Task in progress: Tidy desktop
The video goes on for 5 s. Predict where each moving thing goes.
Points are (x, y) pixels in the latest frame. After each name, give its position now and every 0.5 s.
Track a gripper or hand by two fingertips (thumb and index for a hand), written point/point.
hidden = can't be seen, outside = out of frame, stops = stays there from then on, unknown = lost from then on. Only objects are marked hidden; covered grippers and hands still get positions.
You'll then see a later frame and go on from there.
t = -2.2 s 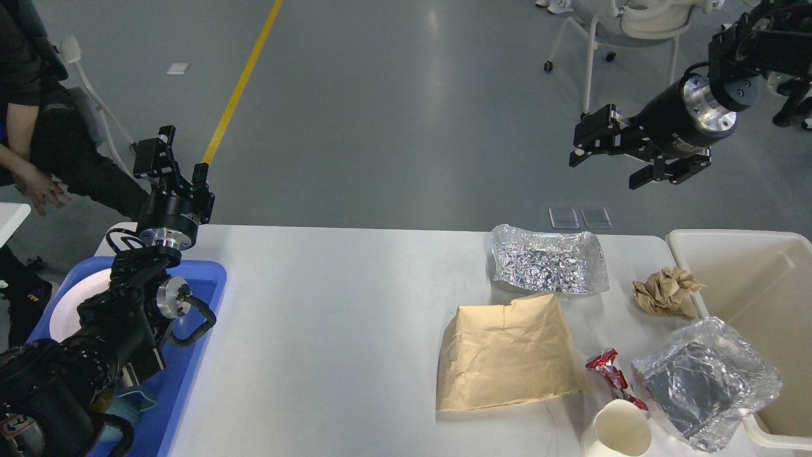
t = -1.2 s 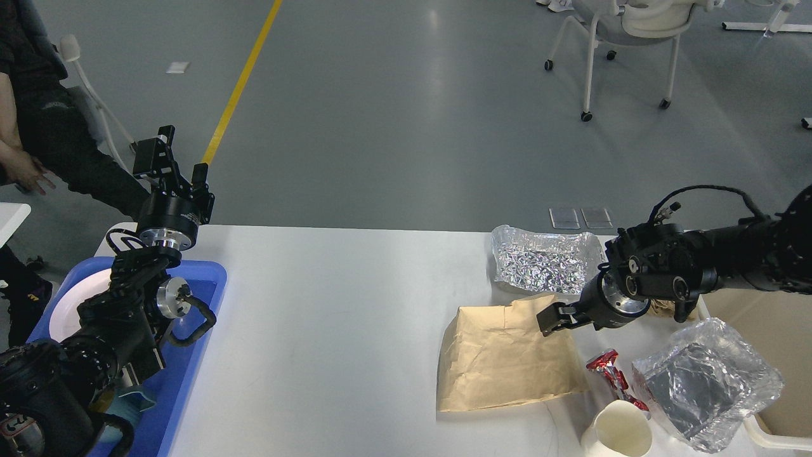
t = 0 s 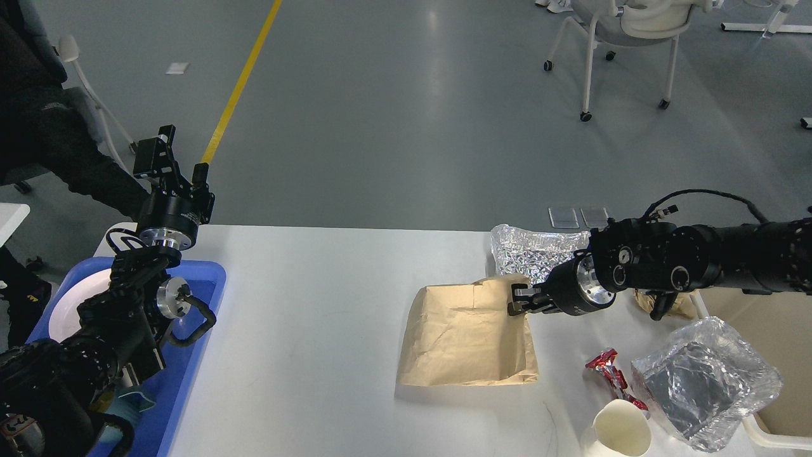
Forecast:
brown paper bag: (468, 334) (497, 139) (614, 140) (717, 239) (767, 320) (749, 355) (749, 355) (749, 355) (749, 355) (749, 355) hidden
robot's right gripper: (509, 310)/(509, 310) (561, 107)/(561, 107) (751, 121)/(751, 121) outside (808, 272)/outside (772, 253)/outside (614, 202)/(664, 227) (578, 190)/(641, 197) (599, 238)/(650, 259) (575, 256)/(620, 277) (585, 276)/(620, 297)

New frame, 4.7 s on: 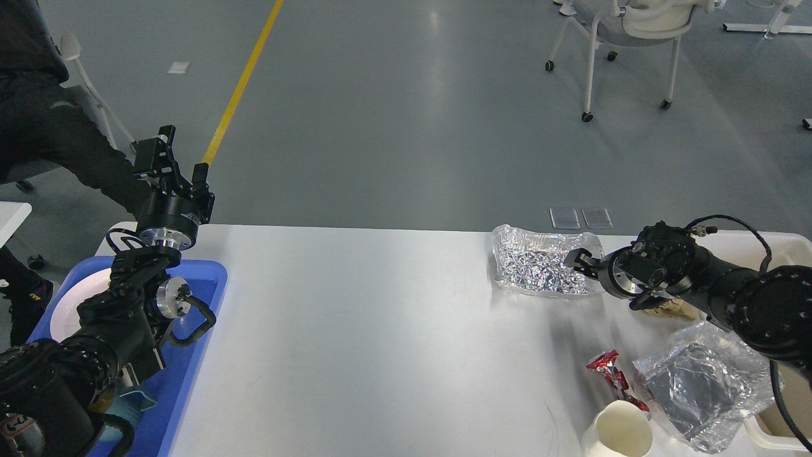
crinkled foil tray: (547, 261) (546, 262) (530, 270) (534, 206) (629, 254) (724, 301) (768, 404) stops
human hand on the left: outside outside (23, 104)/(27, 114) (19, 110)/(24, 122) outside outside outside (16, 137)/(18, 152) (38, 134)/(41, 147) (60, 151)/(70, 163) (69, 153)/(81, 165)
human hand on the right: outside outside (46, 142)/(70, 131) (47, 151)/(62, 140) (34, 163)/(41, 161) (22, 175)/(20, 182) (20, 183)/(13, 194) (21, 180)/(35, 192) (49, 175)/(63, 187) (42, 181)/(57, 195) (41, 183)/(56, 197)
robot's right gripper: (576, 270)/(619, 293) (586, 288)/(604, 300) (586, 296)/(586, 296) (596, 213)/(596, 213) (646, 121)/(646, 121) outside outside (699, 209)/(747, 240) (583, 196)/(636, 222) (606, 200)/(661, 232) (656, 244)/(706, 268)

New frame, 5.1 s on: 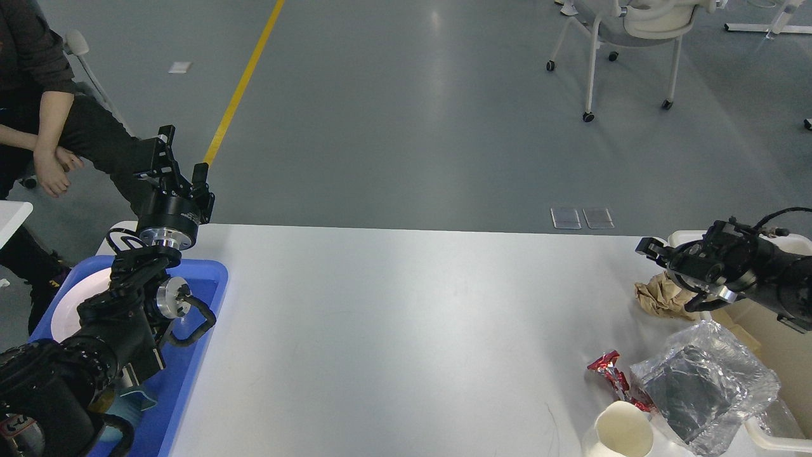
crumpled brown paper ball: (667, 292) (667, 292) (661, 289) (649, 273) (656, 212) (701, 171) (793, 311) hidden hidden hidden hidden
robot's right gripper: (653, 254)/(702, 279) (649, 269)/(691, 291) (673, 283)/(680, 287) (654, 278)/(654, 278) (654, 193)/(654, 193) (732, 153)/(732, 153) outside (769, 245)/outside (581, 153)/(640, 169) (530, 163)/(600, 166) (614, 224)/(673, 244)

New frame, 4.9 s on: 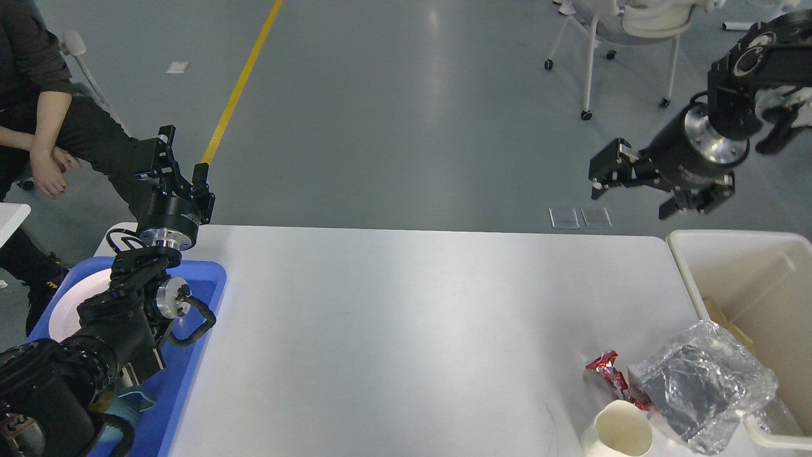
silvery foil sheet: (703, 386) (703, 386) (701, 385) (699, 385) (703, 376) (689, 305) (654, 164) (734, 146) (766, 290) (767, 380) (766, 397)
robot's right gripper: (585, 189)/(647, 206) (693, 343)/(753, 376) (743, 389)/(803, 430) (734, 403)/(772, 431) (746, 414)/(746, 414) (733, 321)/(733, 321) (685, 168)/(685, 168) (743, 140)/(743, 140) outside (767, 246)/(804, 290) (557, 158)/(613, 174)

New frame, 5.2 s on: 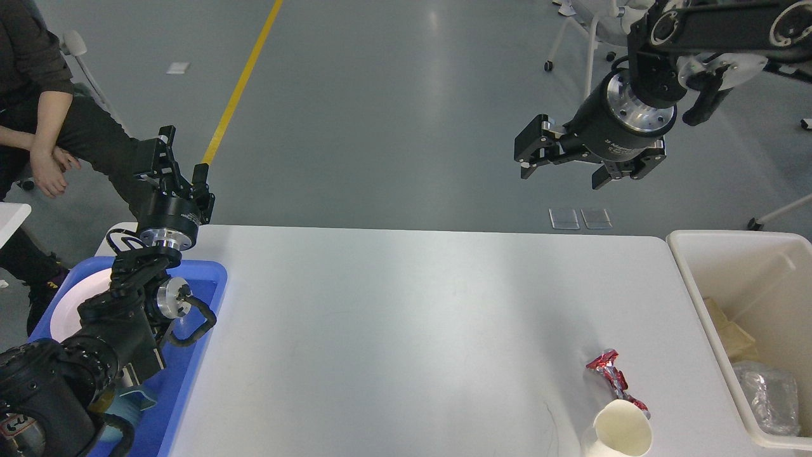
white paper cup: (617, 433) (617, 433) (617, 433) (617, 433) (617, 433) (611, 422) (601, 401) (603, 236) (694, 146) hidden hidden
robot's right gripper: (523, 173)/(587, 182) (571, 245)/(635, 259) (640, 383)/(710, 401) (636, 424)/(704, 445) (626, 436)/outside (650, 452)/(650, 452) (618, 416)/(618, 416) (620, 243)/(620, 243) (713, 162)/(713, 162) outside (775, 251)/outside

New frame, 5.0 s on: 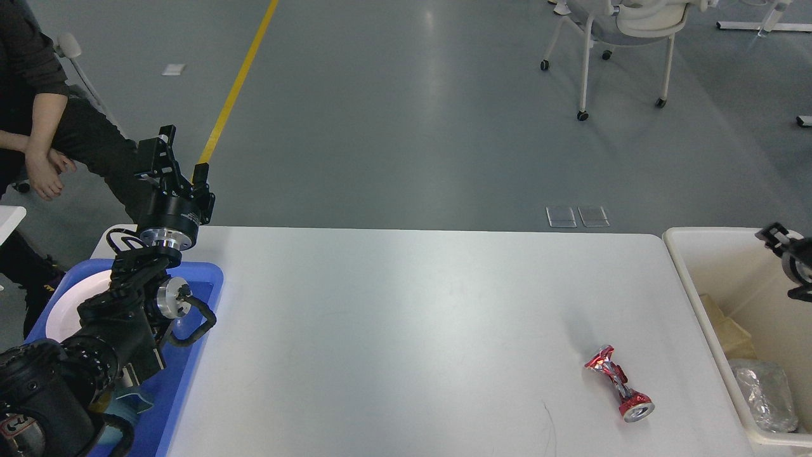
crushed red can: (623, 386) (623, 386) (623, 386) (623, 386) (623, 386) (623, 344) (623, 292) (658, 212) (757, 216) (792, 308) hidden
robot's right gripper: (775, 249)/outside (599, 156)/(656, 175) (544, 248)/(604, 258) (579, 332)/(632, 341) (596, 354)/(619, 359) (602, 368)/(602, 368) (603, 341)/(603, 341) (620, 137)/(620, 137) (786, 185)/(786, 185) (801, 263)/outside (754, 201)/(752, 251)

